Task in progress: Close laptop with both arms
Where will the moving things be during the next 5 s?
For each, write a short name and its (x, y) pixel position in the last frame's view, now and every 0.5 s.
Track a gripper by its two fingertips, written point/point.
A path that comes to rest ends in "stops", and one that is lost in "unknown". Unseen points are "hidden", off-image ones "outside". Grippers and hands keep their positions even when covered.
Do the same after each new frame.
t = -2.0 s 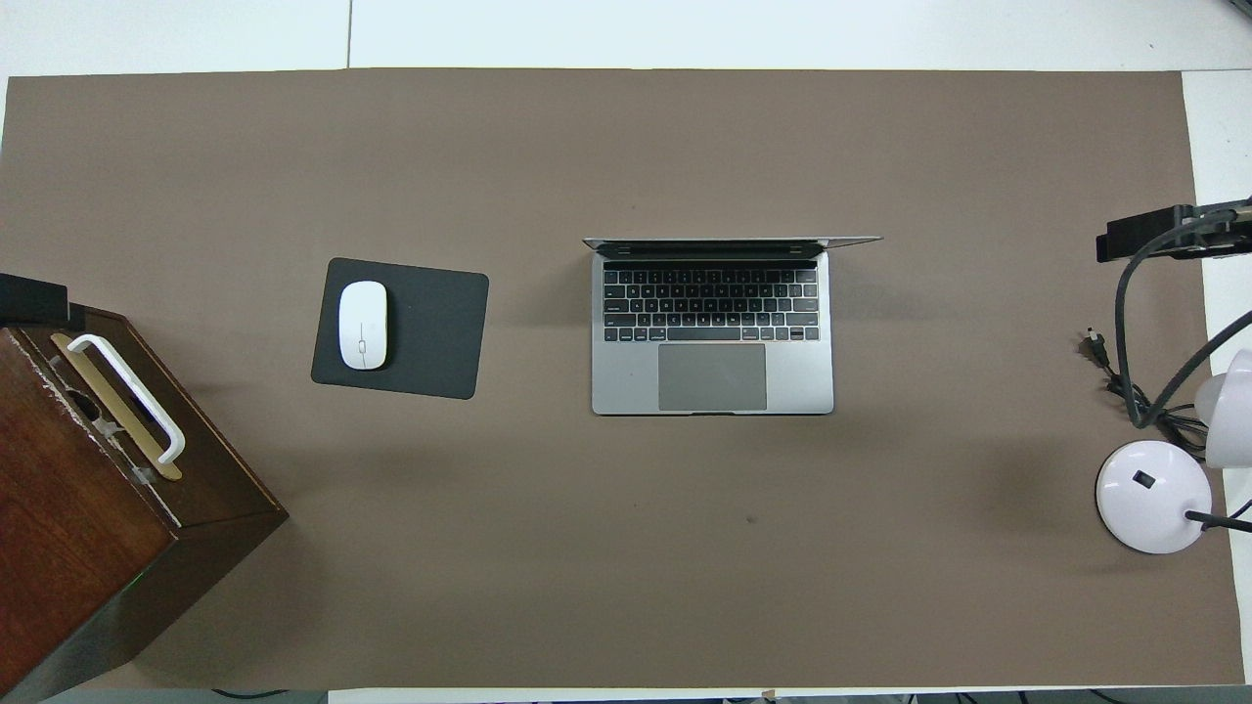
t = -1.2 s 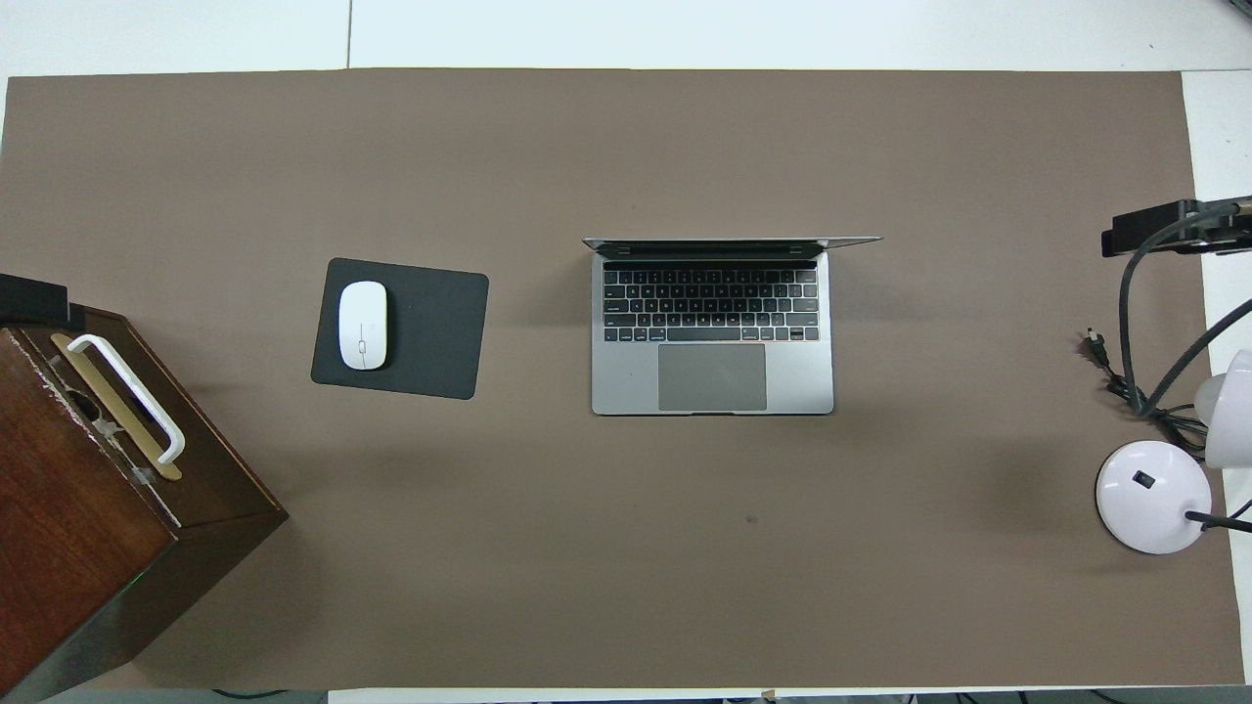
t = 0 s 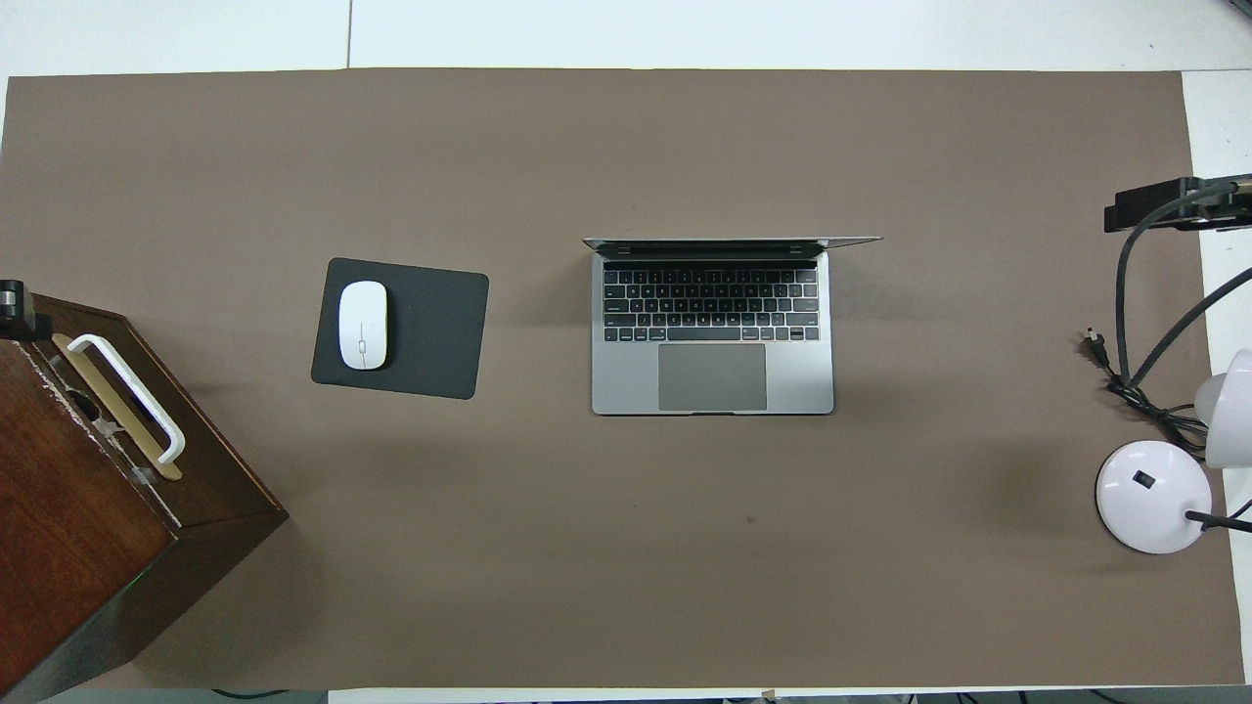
robot's left gripper: (41, 326)/(24, 328) (33, 324)/(32, 325) (100, 310)/(99, 310) (194, 320)/(193, 320) (287, 332)/(286, 332) (378, 347)/(377, 347) (473, 353)/(472, 353) (525, 356)/(524, 356) (563, 354)/(562, 354) (597, 355)/(596, 354) (621, 373)/(620, 373)
robot's right gripper: (1219, 216)/(1113, 218) (1229, 208)/(1122, 209) (1199, 185)/(1129, 185) (1145, 142)/(1144, 142) (1077, 92)/(1076, 92) (966, 81)/(965, 81) (863, 94)/(862, 94) (807, 127)/(806, 127) (791, 165)/(790, 165) (783, 200)/(782, 200) (777, 204)/(776, 204)

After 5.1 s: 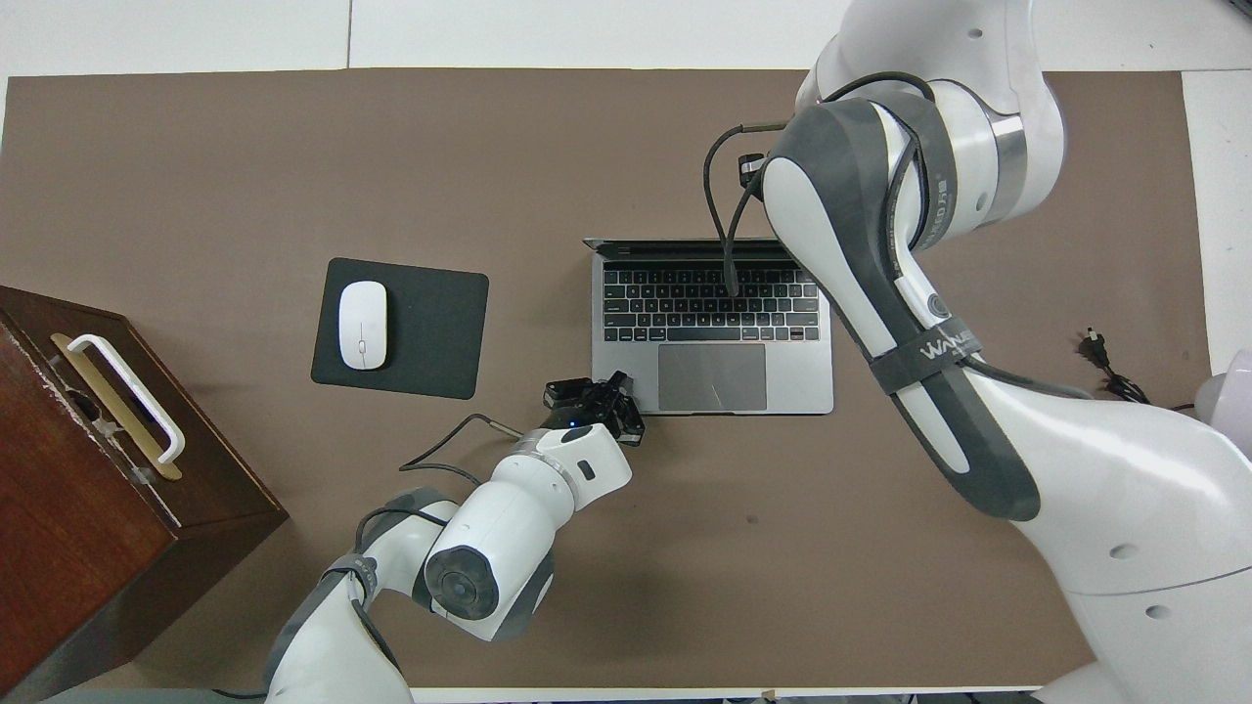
robot's right gripper: (777, 205)/(776, 205) (780, 237)/(780, 237) (793, 269)/(792, 268) (784, 286)/(783, 286) (779, 299)/(778, 299) (778, 311)/(777, 311) (777, 318)/(776, 318) stops

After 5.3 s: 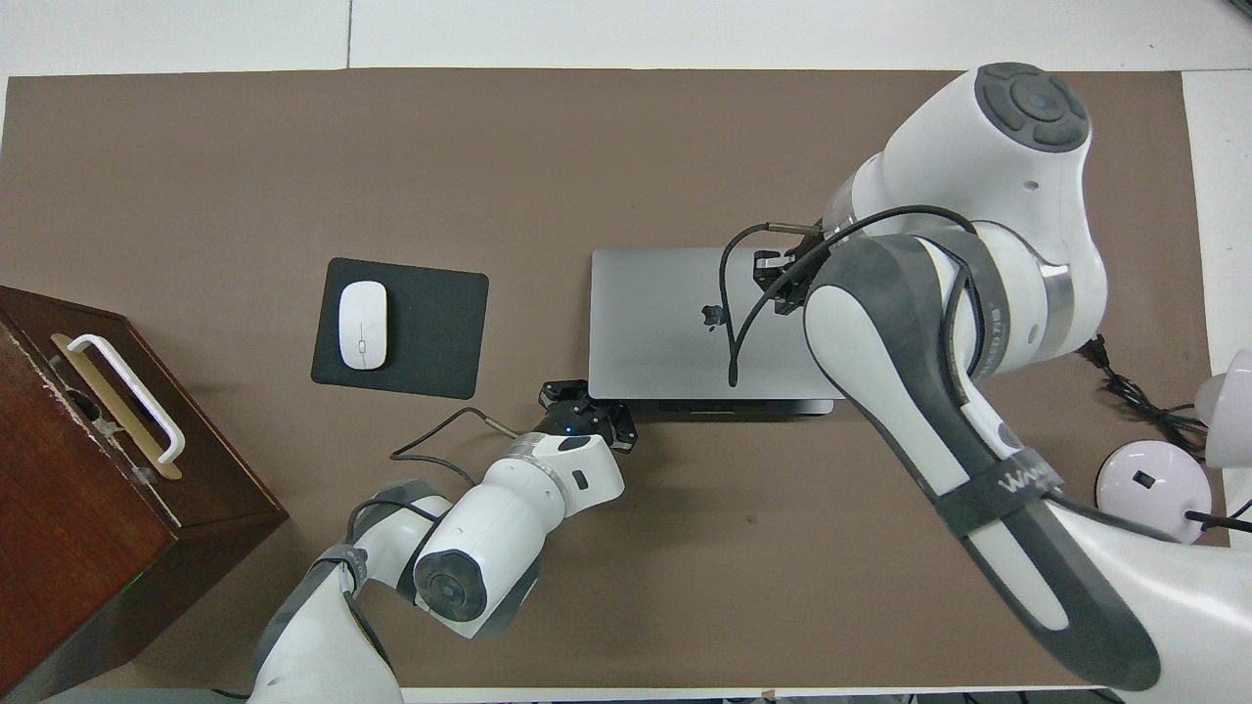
robot's left gripper: (617, 378)/(616, 378) (612, 375)/(611, 375) (600, 382)/(600, 382) (579, 403)/(578, 403) (534, 422)/(533, 422) (470, 410)/(469, 410) (364, 415)/(355, 412) (285, 394)/(198, 383) (157, 362)/(58, 366) (77, 328)/outside (109, 321)/(6, 329)
robot's right gripper: (780, 303)/(779, 303) (924, 281)/(923, 281) (1079, 264)/(1046, 268) (1227, 249)/(1122, 266) outside/(1156, 275) (1243, 269)/(1134, 280) (1244, 270)/(1134, 281) (1241, 273)/(1132, 284) (1232, 285)/(1124, 296) stops

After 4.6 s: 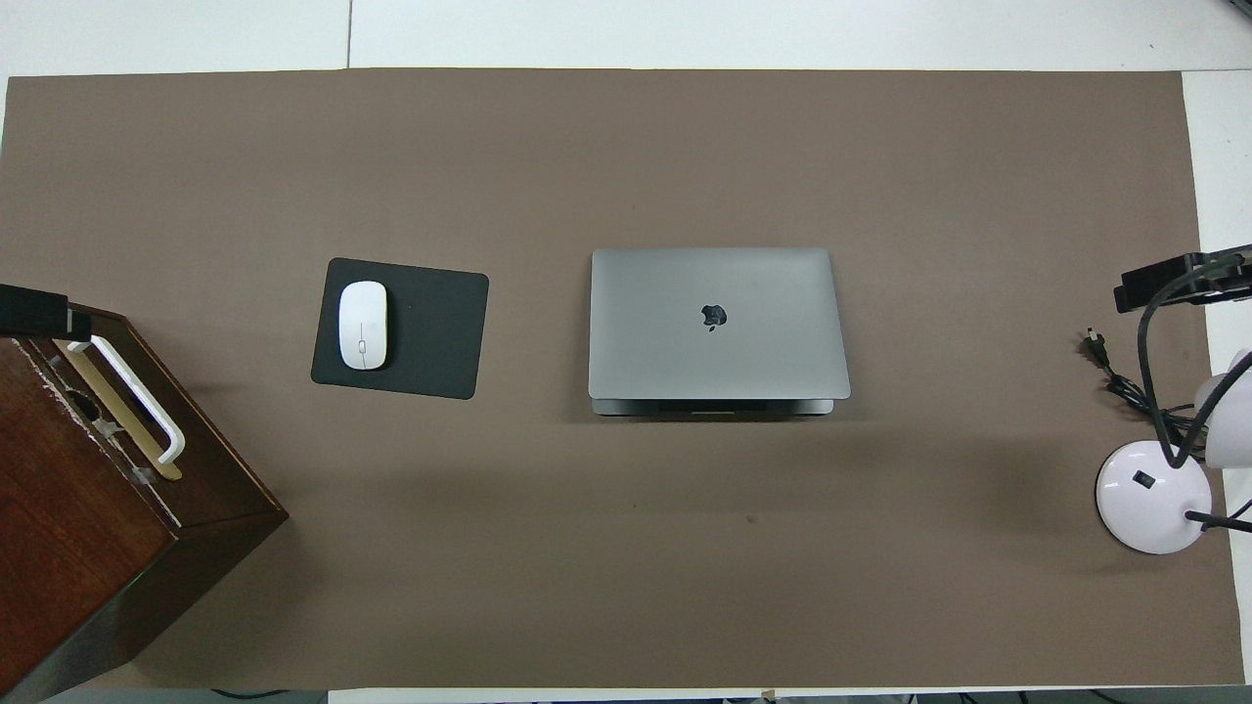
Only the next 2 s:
robot's left gripper: (75, 326)/outside (116, 319)/(14, 328) (127, 328)/(28, 337) (120, 332)/(19, 341) (117, 328)/(14, 336)

